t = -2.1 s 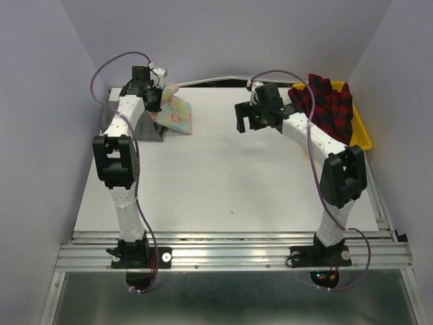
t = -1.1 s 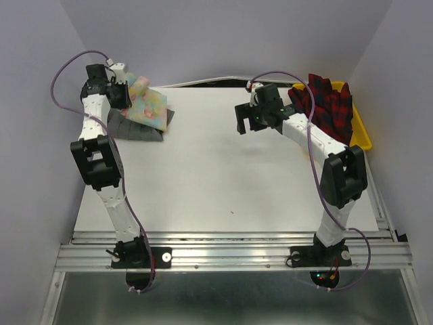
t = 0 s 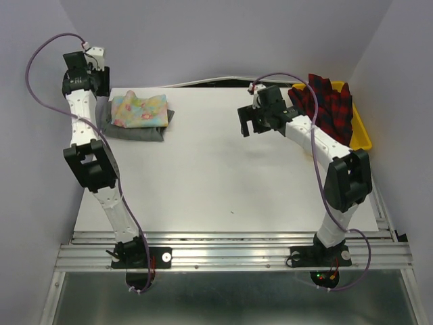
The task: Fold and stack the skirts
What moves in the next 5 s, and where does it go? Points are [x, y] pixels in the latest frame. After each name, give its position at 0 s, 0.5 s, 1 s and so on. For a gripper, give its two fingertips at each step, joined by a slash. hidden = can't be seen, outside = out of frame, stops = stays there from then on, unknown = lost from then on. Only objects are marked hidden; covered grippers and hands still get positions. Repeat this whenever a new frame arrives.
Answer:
pastel floral skirt: [139, 112] [139, 112] [132, 114] stops
red plaid skirt: [325, 112] [325, 112] [325, 112] [325, 112] [325, 112] [325, 112] [316, 70] [245, 97] [244, 154] [238, 171] [229, 164]
robot's left gripper: [98, 89]/[109, 90] [124, 107]/[130, 107] [112, 117]/[130, 117] [85, 79]/[114, 85] [112, 129]/[135, 134] [115, 134]/[136, 138] [120, 123]/[140, 126] [119, 113]/[139, 117] [153, 129]/[170, 142] [205, 170]/[210, 182] [188, 148]/[192, 154]
robot's right gripper: [243, 131]/[264, 124] [245, 137]/[265, 130] [261, 136]/[282, 132] [300, 124]/[324, 122] [322, 105]/[344, 105] [324, 118]/[329, 118] [330, 73]/[332, 73] [273, 91]/[275, 90] [256, 163]/[268, 159] [279, 173]/[292, 164] [285, 189]/[290, 187]

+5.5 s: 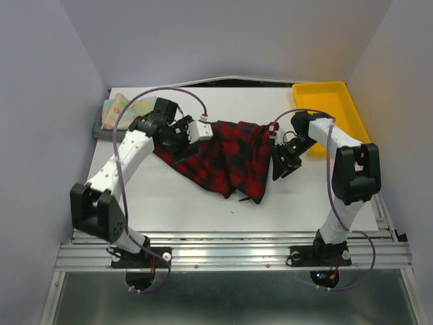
red plaid skirt: [220, 156] [220, 155] [220, 154] [222, 154] [226, 157] [225, 159] [225, 159] [225, 159] [212, 158] [211, 157] [210, 156]
robot's left gripper: [185, 140]/[190, 158] [217, 192]/[215, 213] [224, 187]/[224, 199] [199, 173]/[199, 173] [181, 172]/[181, 172] [183, 173]/[183, 173] [184, 172]/[184, 174] [182, 167]/[185, 176] [168, 168]/[173, 185] [179, 191]/[176, 209] [191, 200]/[185, 216]
robot's right gripper: [272, 180]/[281, 178] [262, 187]/[271, 191] [260, 188]/[261, 189] [276, 179]/[276, 179] [280, 176]/[288, 178] [288, 173]/[294, 156] [275, 195]/[268, 179] [269, 197]/[267, 193] [260, 164]/[259, 164] [260, 162]/[260, 161] [261, 160]/[261, 159]

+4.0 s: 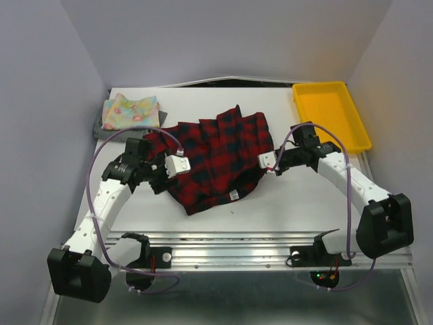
red plaid skirt: [212, 158] [211, 157] [210, 156] [214, 145] [224, 124] [225, 138] [228, 165] [222, 94] [217, 126] [216, 148] [217, 149]
robot's left gripper: [168, 168]/[173, 185] [179, 192]/[176, 209] [191, 200]/[185, 216] [187, 197]/[187, 197] [175, 109]/[175, 109] [170, 125]/[170, 125] [170, 123]/[170, 123] [177, 66]/[177, 66] [177, 142]/[182, 156] [174, 147]/[180, 162] [186, 168]/[192, 175]
robot's right gripper: [260, 164]/[259, 163] [260, 162]/[260, 161] [261, 160]/[261, 159] [268, 154]/[268, 153] [281, 84]/[282, 84] [296, 97]/[296, 97] [294, 93]/[294, 93] [287, 46]/[288, 46] [279, 146]/[288, 125] [275, 129]/[282, 121] [256, 155]/[261, 151]

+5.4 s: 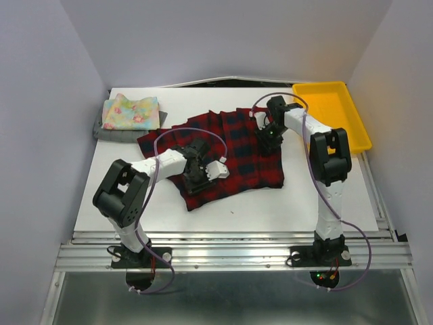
red plaid skirt: [221, 155] [229, 158] [239, 162] [243, 163] [232, 157] [229, 156] [229, 156] [227, 154] [229, 145] [232, 157] [230, 177]
robot's left gripper: [195, 187]/[197, 195] [192, 155]/[197, 162] [192, 135]/[200, 142] [196, 167]/[204, 172] [188, 138]/[198, 145] [197, 178]/[199, 198] [197, 189]/[200, 209] [200, 202]/[201, 210] [195, 173]/[195, 173] [193, 187]/[193, 187] [195, 208]/[195, 208]
robot's right gripper: [264, 156]/[269, 153] [275, 194]/[279, 189] [262, 149]/[267, 144] [286, 187]/[289, 183] [253, 182]/[258, 175] [287, 201]/[289, 183] [287, 207]/[286, 192] [284, 189]/[284, 188] [285, 161]/[286, 161] [293, 176]/[293, 176] [287, 197]/[288, 174]

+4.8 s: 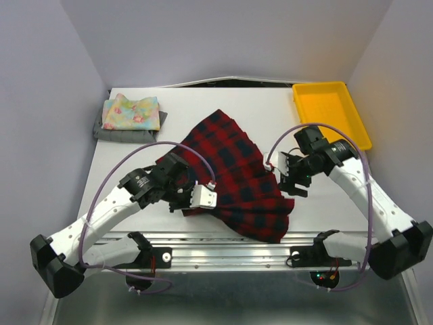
red plaid skirt: [231, 178] [230, 175] [228, 171] [225, 169] [226, 170] [227, 168] [223, 154] [217, 154] [214, 154] [218, 155] [239, 164]
robot's left gripper: [193, 205]/[193, 205] [201, 205]/[201, 205] [199, 166]/[199, 166] [195, 174]/[195, 174] [194, 182]/[194, 182] [190, 181]/[190, 181] [181, 154]/[181, 154] [168, 157]/[172, 158] [156, 137]/[169, 142] [172, 162]/[173, 162] [221, 188]/[222, 191]
robot's right gripper: [288, 194]/[289, 174] [288, 201]/[288, 180] [274, 183]/[277, 162] [267, 187]/[270, 168] [270, 191]/[270, 191] [275, 170]/[275, 170] [248, 98]/[248, 98] [226, 120]/[231, 102] [237, 121]/[247, 108] [248, 155]/[256, 150] [243, 123]/[252, 113]

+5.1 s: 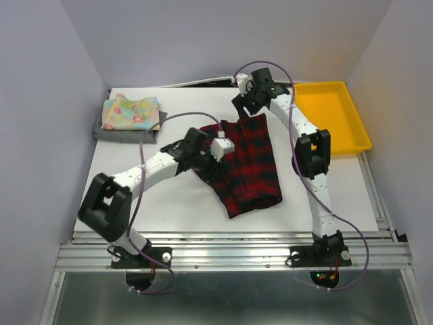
red plaid skirt: [244, 165] [242, 165] [240, 165] [239, 165] [239, 165] [239, 165] [236, 166] [234, 167] [231, 167] [229, 167] [226, 167]
robot's left gripper: [218, 176]/[221, 180] [209, 164]/[209, 164] [210, 168]/[210, 168] [207, 173]/[207, 173] [208, 171]/[208, 171] [208, 169]/[208, 169] [208, 169]/[208, 169] [205, 169]/[206, 169] [201, 171]/[201, 171] [201, 175]/[201, 175] [182, 151]/[188, 152]
robot's right gripper: [240, 117]/[250, 106] [215, 121]/[227, 112] [216, 162]/[227, 155] [218, 166]/[227, 159] [218, 170]/[228, 162] [218, 162]/[219, 162] [207, 158]/[207, 158] [209, 165]/[209, 165] [205, 159]/[205, 159] [205, 169]/[205, 169] [195, 157]/[203, 163]

